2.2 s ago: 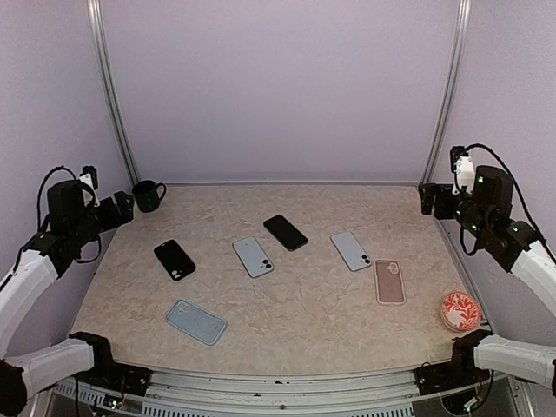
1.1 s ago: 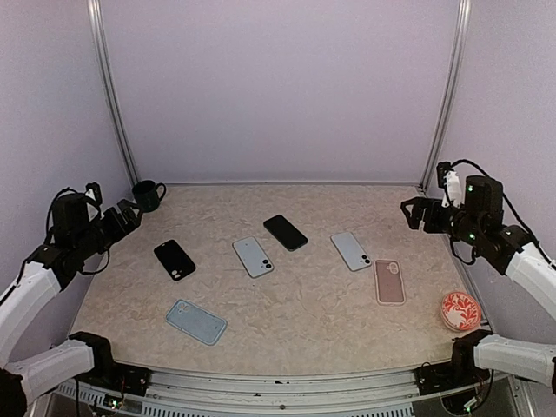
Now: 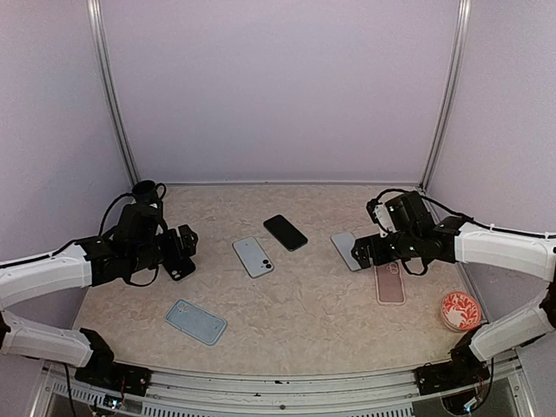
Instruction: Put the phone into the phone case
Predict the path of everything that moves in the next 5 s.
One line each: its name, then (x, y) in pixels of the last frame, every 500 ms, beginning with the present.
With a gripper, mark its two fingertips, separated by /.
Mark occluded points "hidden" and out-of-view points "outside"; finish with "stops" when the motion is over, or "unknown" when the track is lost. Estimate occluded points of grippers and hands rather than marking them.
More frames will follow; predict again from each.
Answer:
light blue phone: (253, 257) (253, 257) (253, 257) (253, 257) (253, 257) (253, 257) (253, 257) (253, 257) (253, 257) (254, 259) (262, 274)
robot's left gripper: (165, 246)/(196, 237) (171, 248)/(202, 241) (175, 251)/(207, 245) (174, 260)/(207, 252) (162, 257)/(194, 245) (159, 260)/(190, 247) (155, 257)/(186, 245) (156, 259)/(187, 247) (155, 255)/(188, 243) (155, 253)/(187, 241) (174, 251)/(207, 244)
robot's right gripper: (352, 253)/(383, 245) (322, 263)/(352, 248) (305, 262)/(334, 245) (278, 284)/(303, 259) (245, 277)/(272, 254) (245, 273)/(275, 258) (249, 272)/(280, 259) (248, 273)/(278, 262) (248, 273)/(277, 262) (250, 274)/(272, 265) (270, 295)/(291, 283)

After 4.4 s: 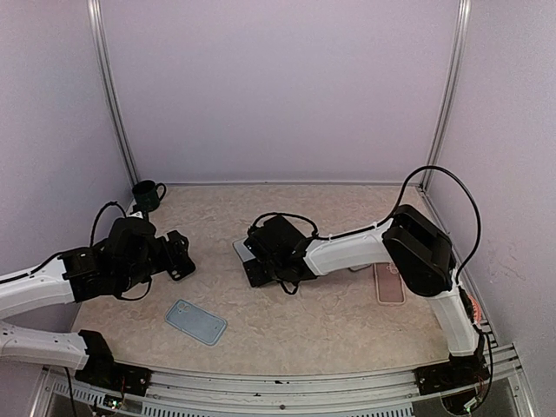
light blue phone: (253, 257) (261, 272) (269, 287) (276, 301) (276, 305) (276, 307) (275, 308) (275, 311) (275, 314) stops
robot's left gripper: (155, 253)/(187, 241) (170, 251)/(203, 243) (191, 244)/(226, 246) (186, 235)/(223, 247) (211, 250)/(243, 278) (225, 281)/(248, 315) (238, 294)/(253, 325) (250, 303)/(259, 327) (258, 306)/(263, 322) (264, 313)/(266, 321) (265, 317)/(266, 320)
robot's right gripper: (250, 273)/(272, 264) (269, 292)/(291, 280) (275, 314)/(295, 298) (278, 314)/(298, 298) (279, 316)/(299, 299) (279, 317)/(298, 301) (279, 318)/(298, 301) (277, 321)/(295, 303) stops

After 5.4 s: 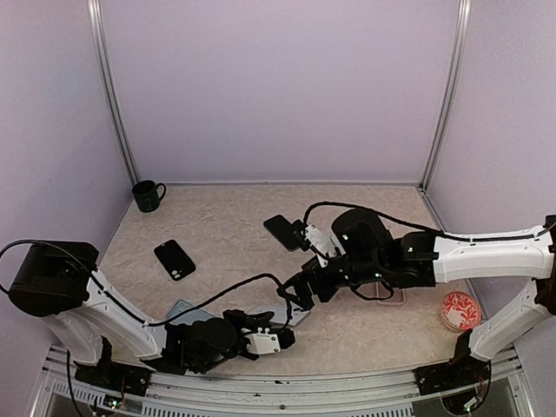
light blue phone: (278, 315) (287, 293) (294, 264) (294, 257) (296, 261) (300, 269) (299, 270) (297, 271) (296, 274) stops
robot's left gripper: (272, 315)/(273, 318) (279, 294)/(281, 297) (288, 269)/(291, 272) (292, 260)/(294, 263) (296, 268)/(297, 271) (301, 276)/(302, 279) (300, 277)/(301, 279) (298, 276)/(300, 280) (284, 253)/(295, 278) (280, 247)/(293, 277) (278, 246)/(294, 279)
robot's right gripper: (279, 291)/(304, 269) (307, 254)/(332, 230) (317, 279)/(338, 252) (316, 300)/(320, 266) (317, 314)/(310, 282) (306, 313)/(300, 292) (302, 305)/(300, 298) (300, 303)/(299, 302) (301, 305)/(300, 304) stops

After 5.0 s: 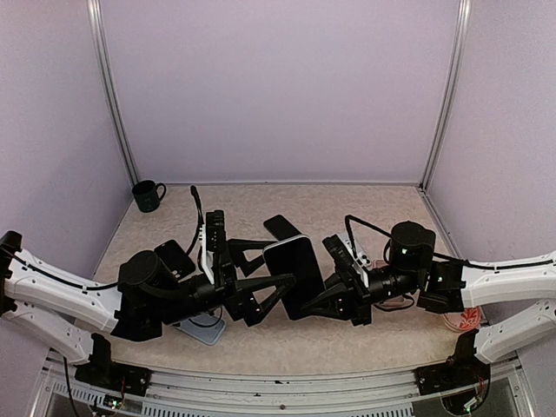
light blue phone: (295, 277) (291, 283) (296, 301) (294, 310) (292, 319) (291, 326) (294, 329) (291, 320) (279, 295) (271, 276) (277, 274)
robot's left gripper: (278, 246)/(294, 279) (251, 236)/(264, 272) (248, 252)/(265, 287) (267, 285)/(273, 321) (277, 312)/(277, 340) (278, 324)/(278, 340) (279, 327)/(279, 330) (272, 316)/(273, 319) (251, 290)/(252, 293) (253, 279)/(253, 282) (257, 277)/(257, 279)
robot's right gripper: (302, 308)/(301, 307) (304, 309)/(304, 307) (313, 324)/(313, 323) (316, 338)/(316, 336) (314, 344)/(313, 342) (313, 344)/(313, 343) (314, 347)/(313, 346) (317, 337)/(315, 304) (316, 277)/(324, 241) (308, 271)/(318, 243) (297, 282)/(300, 257)

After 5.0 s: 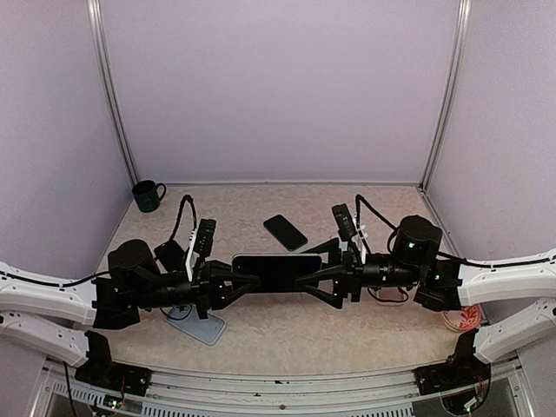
light blue phone: (277, 274) (280, 275) (280, 275) (280, 276) (286, 277) (296, 276) (292, 285) (287, 294) stops
light blue phone case: (196, 322) (196, 322) (196, 322) (196, 322) (196, 322) (196, 322) (196, 322) (196, 322) (198, 323) (203, 323) (210, 323)
robot's left gripper: (258, 277)/(258, 280) (261, 278)/(261, 281) (262, 279)/(262, 281) (261, 277)/(262, 281) (231, 255)/(249, 267) (177, 277)/(202, 268) (167, 296)/(194, 284) (165, 306)/(193, 294) (165, 311)/(193, 299) (172, 313)/(188, 306) (179, 317)/(186, 313)
robot's right gripper: (297, 282)/(299, 257) (292, 292)/(287, 272) (289, 289)/(285, 277) (287, 280)/(287, 278) (290, 279)/(291, 278) (299, 277)/(300, 276) (299, 280)/(299, 279) (288, 296)/(289, 295) (288, 301)/(289, 300) (287, 298)/(288, 297) (287, 296)/(288, 295)

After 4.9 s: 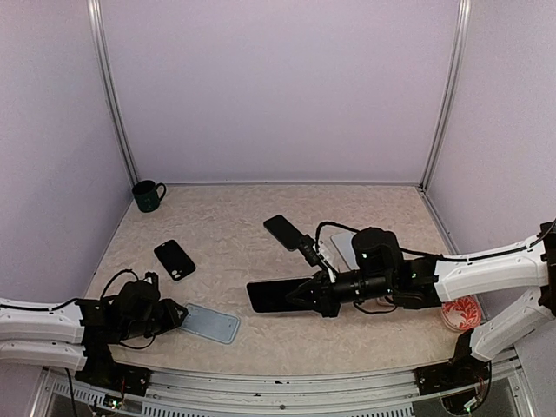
light blue phone: (285, 295) (286, 292) (289, 288) (296, 276) (289, 282) (282, 286) (276, 289) (273, 290) (271, 290) (268, 292) (267, 294)
light blue phone case: (208, 323) (214, 321) (227, 308) (259, 299) stops
robot's left gripper: (177, 316)/(186, 311) (183, 318)/(185, 317) (192, 314)/(193, 313) (229, 302)/(230, 301) (231, 302)/(235, 301) (222, 303)/(237, 298) (209, 303)/(238, 294) (208, 301)/(235, 291) (209, 299)/(233, 289) (215, 301)/(238, 291) (223, 303)/(246, 293)
robot's right gripper: (287, 297)/(288, 296) (288, 294)/(289, 293) (290, 290)/(291, 289) (297, 278)/(297, 277) (291, 283)/(292, 283) (280, 286)/(281, 287) (277, 289)/(278, 290) (274, 290)/(275, 290) (272, 289)/(273, 289) stops

